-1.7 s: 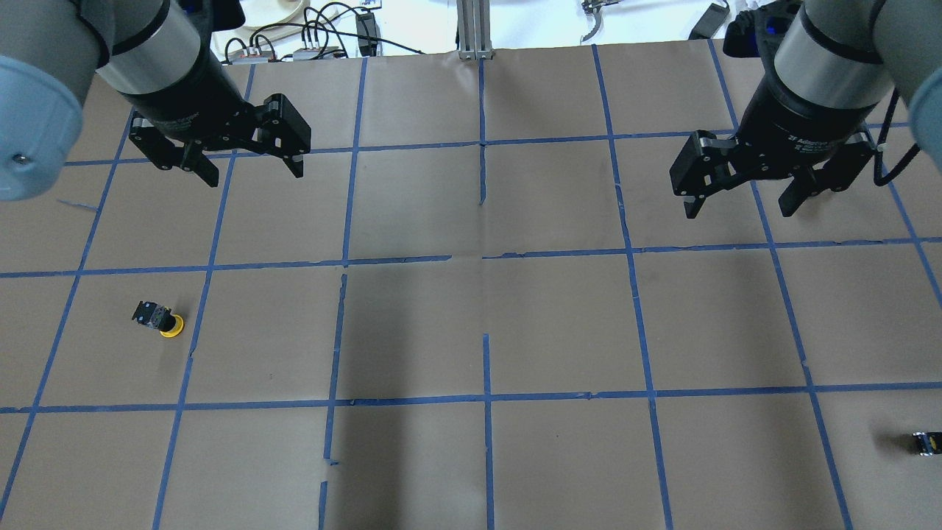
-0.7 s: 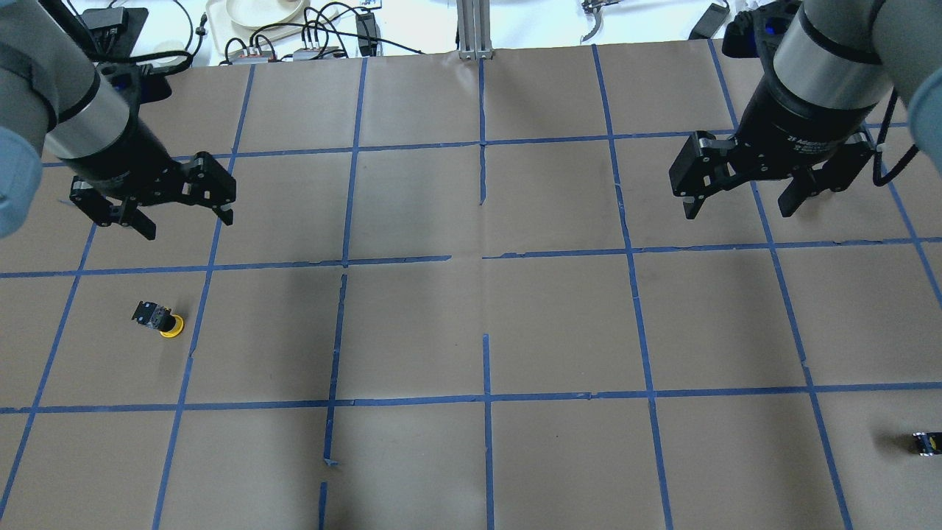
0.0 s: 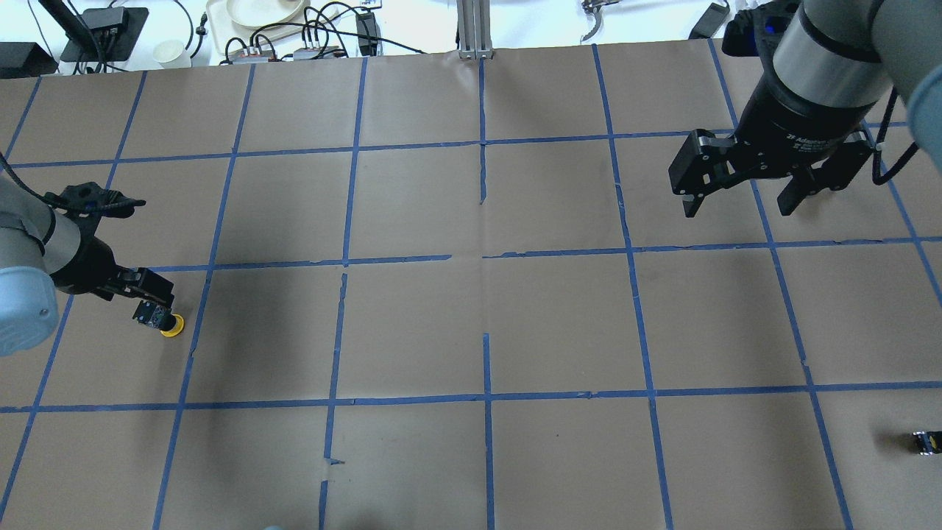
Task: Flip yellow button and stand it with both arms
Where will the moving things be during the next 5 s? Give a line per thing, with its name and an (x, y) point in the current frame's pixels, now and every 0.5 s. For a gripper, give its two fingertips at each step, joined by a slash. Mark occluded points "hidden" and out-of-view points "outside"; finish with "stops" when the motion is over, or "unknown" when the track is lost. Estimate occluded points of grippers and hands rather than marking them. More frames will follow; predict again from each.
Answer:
yellow push button with black body: (159, 318) (159, 318) (159, 318) (171, 307) (241, 283) (365, 235) (481, 184) (503, 159) (513, 149) (531, 141) (549, 132)
robot's left gripper: (114, 295)/(168, 302) (117, 304)/(164, 316) (130, 308)/(164, 317) (145, 303)/(161, 307) (213, 277)/(227, 277) (355, 237)/(362, 228) (461, 194)/(459, 177) (479, 169)/(473, 150) (491, 166)/(484, 144) (516, 162)/(510, 138) (528, 145)/(523, 119)
robot's right gripper: (692, 210)/(780, 209) (691, 208)/(780, 207) (691, 208)/(779, 207) (693, 211)/(781, 209) (691, 211)/(779, 209) (693, 204)/(782, 210) (645, 175)/(720, 216) (611, 126)/(671, 193) (594, 70)/(634, 157) (578, 71)/(610, 154) (568, 81)/(601, 165)

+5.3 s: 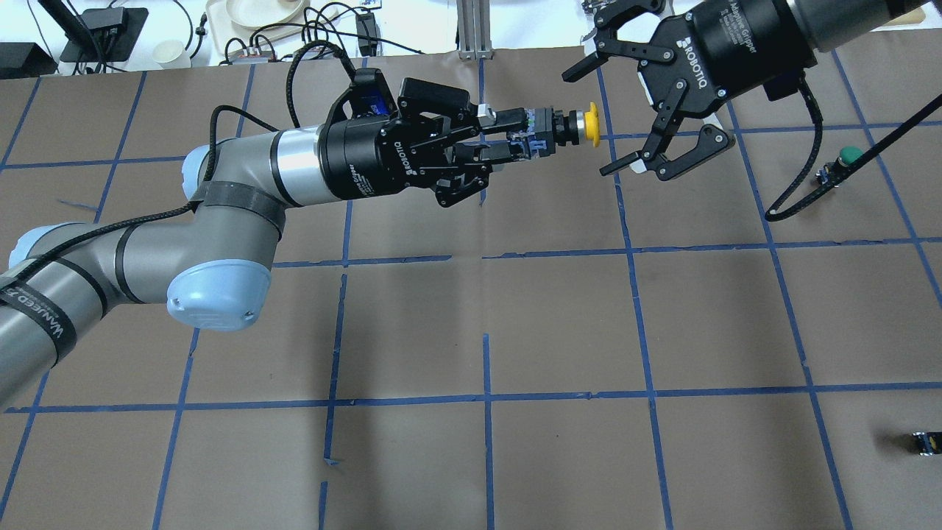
yellow push button with black body: (556, 130) (558, 131) (555, 134) (554, 133) (591, 139) (697, 186) (801, 217) (853, 237) (892, 254) (888, 259) (884, 267)
robot's left gripper: (531, 146)/(526, 120) (532, 147)/(527, 120) (532, 148)/(528, 121) (528, 160)/(517, 103) (511, 161)/(513, 84) (481, 111)/(508, 37) (480, 110)/(520, 47) (455, 166)/(512, 129) (342, 189)/(412, 170) (237, 194)/(313, 188) (221, 208)/(297, 204)
robot's right gripper: (566, 84)/(600, 170) (567, 93)/(601, 177) (566, 117)/(586, 168) (566, 121)/(582, 160) (601, 122)/(619, 159) (697, 171)/(727, 192) (803, 197)/(835, 201) (867, 220)/(895, 212) (902, 238)/(928, 225) (898, 247)/(922, 236) (886, 257)/(910, 246)

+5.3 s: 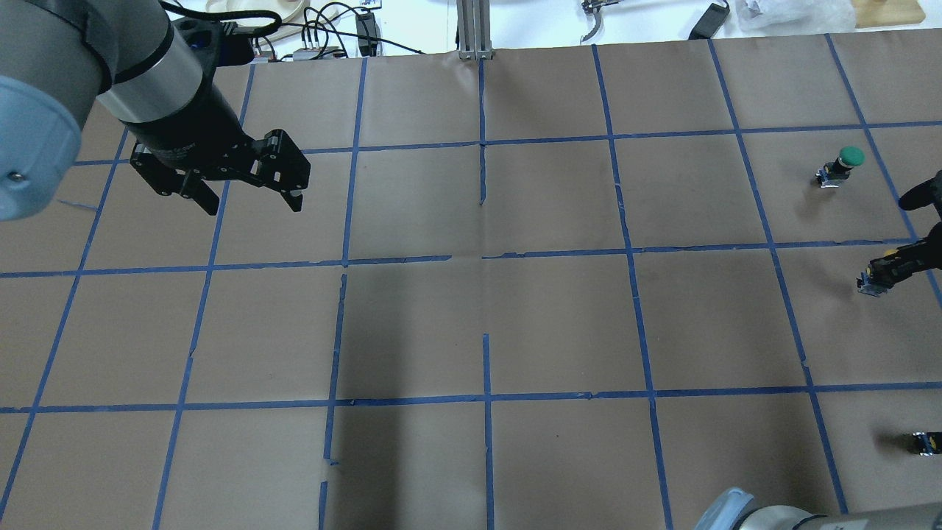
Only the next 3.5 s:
yellow push button with black body: (882, 274) (885, 283) (880, 290) stops
robot's right gripper: (888, 262)/(912, 251) (891, 273)/(915, 261) (886, 279)/(909, 267) (880, 286)/(923, 265) (892, 286)/outside (894, 244)/outside (783, 223)/(866, 229) (693, 261)/(781, 266)

